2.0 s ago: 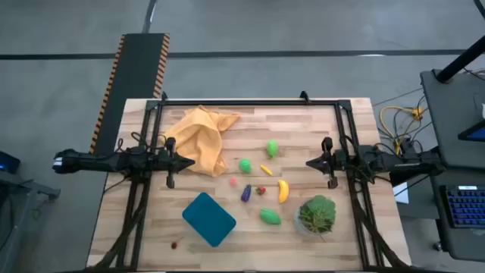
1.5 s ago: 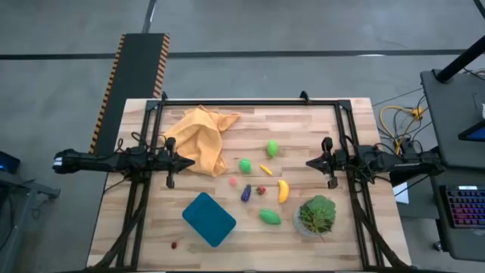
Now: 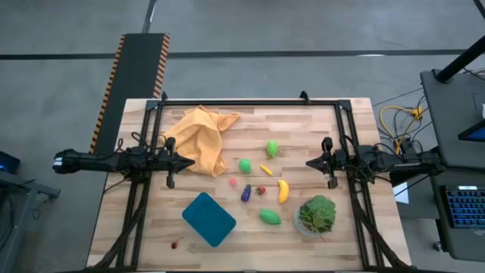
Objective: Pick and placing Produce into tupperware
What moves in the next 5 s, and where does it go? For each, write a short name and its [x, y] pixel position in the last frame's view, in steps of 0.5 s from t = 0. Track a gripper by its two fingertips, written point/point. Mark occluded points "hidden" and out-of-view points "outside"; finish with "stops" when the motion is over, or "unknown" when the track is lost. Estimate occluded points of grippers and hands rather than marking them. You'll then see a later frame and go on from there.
robot's left gripper: [194, 162]/[194, 162] [194, 162]/[194, 162] [194, 162]/[194, 162] [194, 162]/[194, 162] [194, 162]/[194, 162] [194, 162]/[194, 162] [194, 162]/[194, 162] [194, 162]/[194, 162] [194, 159]/[194, 159] [190, 153]/[190, 153] [185, 143]/[186, 154]
robot's right gripper: [306, 163]/[306, 163] [306, 163]/[306, 163] [306, 163]/[306, 163] [306, 163]/[306, 163] [306, 163]/[306, 163] [306, 163]/[306, 163] [306, 163]/[306, 163] [306, 163]/[306, 163] [307, 161]/[307, 161] [311, 157]/[311, 157] [318, 159]/[315, 147]

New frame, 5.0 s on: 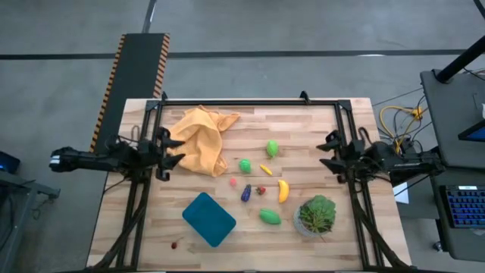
robot's right gripper: [320, 157]/[317, 146] [304, 150]/[304, 137] [275, 138]/[281, 128] [262, 137]/[269, 129] [265, 137]/[273, 130] [265, 140]/[275, 131] [268, 143]/[279, 134] [268, 152]/[280, 142] stops

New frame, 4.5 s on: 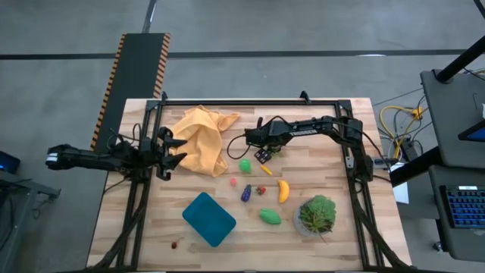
light green toy lime: [272, 149] [272, 149] [272, 149] [272, 149] [272, 149] [272, 149] [274, 149] [274, 148] [262, 148] [249, 154] [239, 172]
robot's right gripper: [269, 153]/[279, 144] [268, 153]/[278, 144] [267, 154]/[274, 142] [271, 158]/[274, 144] [272, 156]/[273, 143] [271, 156]/[273, 143] [272, 153]/[273, 145] [271, 153]/[273, 144] [266, 153]/[267, 144] [244, 160]/[244, 150] [236, 183]/[233, 173]

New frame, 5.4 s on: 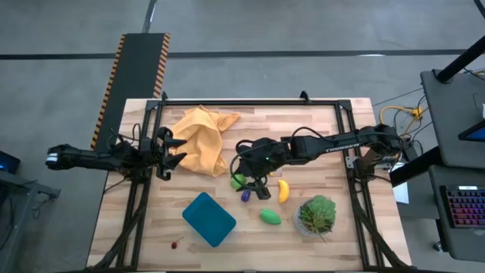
light green toy lime: [238, 181] [236, 190] [229, 202] [221, 210] [219, 215] [217, 220] [220, 222] [222, 223] [223, 223] [224, 226] [223, 229]
robot's right gripper: [236, 190]/[232, 179] [233, 200]/[228, 188] [226, 212]/[221, 200] [218, 219]/[213, 208] [214, 226]/[210, 215] [216, 229]/[212, 219] [218, 231]/[214, 221] [221, 231]/[218, 221] [221, 230]/[217, 219] [221, 231]/[217, 218] [214, 229]/[209, 216]

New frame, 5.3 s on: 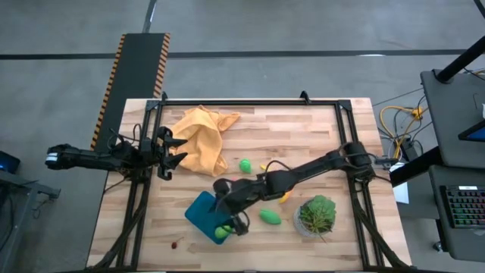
robot's right gripper: [213, 226]/[208, 213] [234, 218]/[228, 204] [244, 215]/[238, 202] [251, 199]/[249, 186] [253, 180]/[256, 167] [256, 180]/[259, 167] [273, 182]/[274, 169] [292, 174]/[295, 163] [292, 178]/[297, 170] [292, 188]/[301, 175] [283, 185]/[294, 173]

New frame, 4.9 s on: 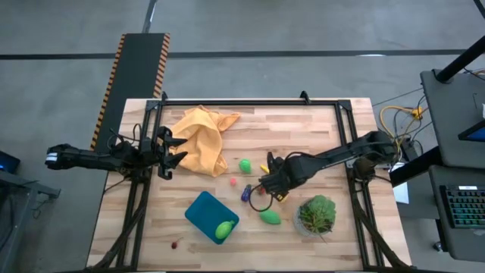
large yellow toy banana: [283, 190] [283, 190] hidden hidden [283, 190] [282, 190] [281, 190] [281, 190] [281, 190] [271, 189] [251, 188]
robot's right gripper: [283, 185]/[294, 173] [279, 184]/[293, 175] [279, 187]/[294, 181] [280, 189]/[294, 184] [277, 191]/[291, 186] [278, 191]/[290, 186] [279, 191]/[287, 187] [280, 190]/[286, 187] [280, 190]/[285, 187] [272, 188]/[277, 184] [252, 188]/[255, 183]

